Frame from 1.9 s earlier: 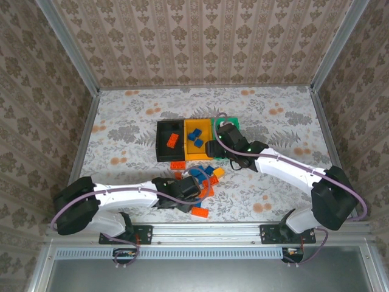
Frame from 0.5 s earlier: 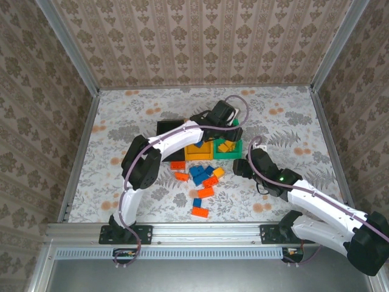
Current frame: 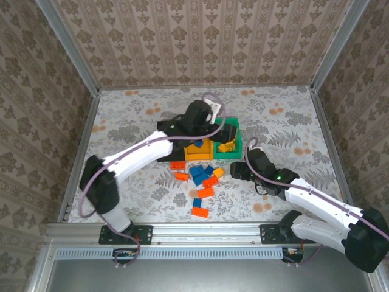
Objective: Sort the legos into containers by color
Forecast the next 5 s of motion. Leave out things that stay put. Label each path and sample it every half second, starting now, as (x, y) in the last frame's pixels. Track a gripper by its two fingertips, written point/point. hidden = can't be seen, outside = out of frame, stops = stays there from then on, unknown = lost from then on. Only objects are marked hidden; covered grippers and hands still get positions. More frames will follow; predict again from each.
long orange brick: (205, 193) (205, 193) hidden hidden hidden (216, 195) hidden hidden hidden hidden (171, 150)
robot's left gripper: (214, 124)/(233, 131) (172, 161)/(193, 166) (157, 173)/(177, 174) (155, 173)/(176, 174) (154, 174)/(175, 175) (152, 176)/(173, 176) (152, 175)/(173, 176) (151, 176)/(172, 176) (148, 178)/(168, 177) (143, 183)/(164, 181) (151, 184)/(172, 185)
robot's right gripper: (234, 167)/(250, 167) (215, 182)/(230, 178) (202, 191)/(219, 184) (214, 188)/(231, 184) (216, 187)/(235, 182) (211, 189)/(229, 183) (208, 196)/(227, 188) (214, 192)/(227, 187) (183, 162)/(196, 157) (161, 140)/(175, 137) (167, 134)/(184, 132)

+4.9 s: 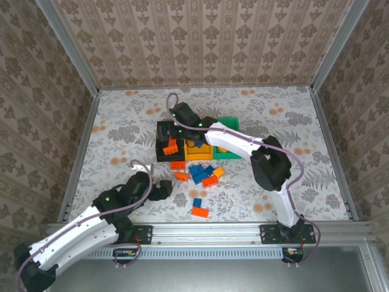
small blue brick: (197, 203) hidden hidden hidden hidden hidden (201, 150) (201, 150) (201, 150) (201, 150) hidden
long orange brick: (200, 212) (200, 212) (200, 212) (200, 212) (200, 212) (200, 212) (200, 212) hidden hidden (198, 189) (178, 145)
robot's left gripper: (147, 183)/(168, 183) (183, 191)/(199, 200) (192, 198)/(202, 204) (193, 191)/(198, 194) (197, 136)/(203, 137) (200, 133)/(211, 134) (185, 125)/(205, 127) (148, 149)/(168, 146) (144, 153)/(164, 148) (145, 156)/(165, 152) (145, 166)/(164, 161)
robot's right gripper: (161, 133)/(179, 130) (197, 143)/(215, 142) (214, 140)/(233, 140) (219, 146)/(238, 147) (222, 154)/(241, 155) (226, 162)/(244, 162) (209, 187)/(224, 179) (195, 218)/(205, 203) (200, 213)/(204, 206) (199, 198)/(203, 193) (174, 145)/(179, 143)

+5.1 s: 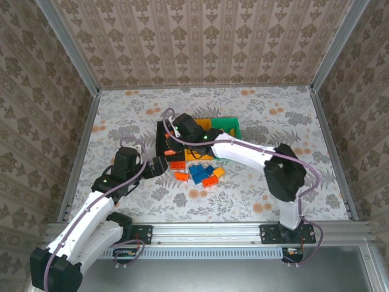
long orange brick: (210, 182) (210, 182) (210, 182) hidden hidden hidden hidden hidden (204, 165) hidden (177, 142)
robot's left gripper: (145, 167)/(164, 162) (151, 169)/(170, 166) (182, 172)/(199, 178) (209, 175)/(219, 182) (215, 185)/(223, 191) (210, 175)/(224, 189) (213, 179)/(221, 192) (212, 187)/(217, 196) (208, 188)/(212, 193) (177, 139)/(183, 141) (167, 132)/(176, 132)
robot's right gripper: (170, 141)/(175, 139) (161, 135)/(175, 130) (197, 143)/(214, 140) (233, 146)/(250, 148) (245, 145)/(262, 148) (245, 146)/(262, 150) (248, 146)/(265, 150) (248, 146)/(265, 150) (248, 146)/(265, 150) (246, 146)/(263, 150) (243, 150)/(259, 153)

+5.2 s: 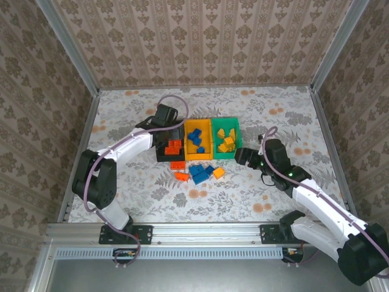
small dark blue brick: (209, 170) hidden hidden hidden (221, 170) stops
robot's left gripper: (165, 132)/(180, 131) (165, 140)/(186, 140) (157, 160)/(177, 158) (156, 163)/(177, 161) (157, 165)/(177, 163) (157, 170)/(177, 169) (168, 175)/(186, 176) (172, 173)/(188, 175) (173, 174)/(184, 175) (160, 155)/(172, 154) (162, 135)/(173, 134)
robot's right gripper: (237, 152)/(254, 155) (212, 169)/(229, 166) (214, 169)/(226, 167) (225, 165)/(233, 164) (226, 137)/(234, 137) (213, 124)/(227, 124) (216, 129)/(233, 129) (219, 132)/(236, 132) (220, 134)/(237, 134) (221, 134)/(238, 134) (222, 141)/(239, 141)

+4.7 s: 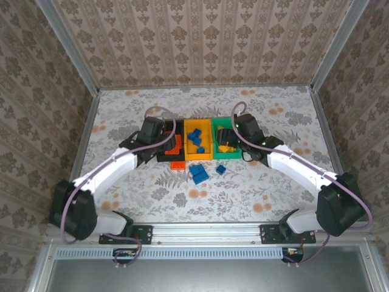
small dark blue brick: (221, 170) (221, 170) hidden hidden hidden hidden hidden (193, 150) stops
robot's left gripper: (160, 140)/(171, 139) (161, 135)/(178, 132) (167, 138)/(187, 138) (154, 167)/(175, 164) (153, 169)/(173, 166) (150, 173)/(170, 170) (145, 176)/(165, 172) (142, 178)/(162, 173) stops
robot's right gripper: (221, 134)/(239, 135) (217, 149)/(235, 148) (216, 168)/(234, 167) (219, 167)/(230, 168) (224, 162)/(233, 162) (192, 134)/(200, 133) (188, 139)/(205, 134) (191, 176)/(210, 166) (192, 181)/(209, 172) (197, 182)/(208, 176) (189, 154)/(201, 149)

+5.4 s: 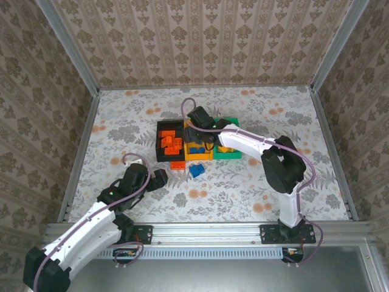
robot's right gripper: (188, 135)/(203, 132) (189, 148)/(209, 143) (190, 170)/(210, 165) (186, 172)/(206, 166) (188, 179)/(204, 173) (185, 174)/(197, 169) (188, 173)/(194, 171) (192, 163)/(198, 160) (188, 139)/(200, 136) (194, 160)/(213, 155) (202, 168)/(216, 165)

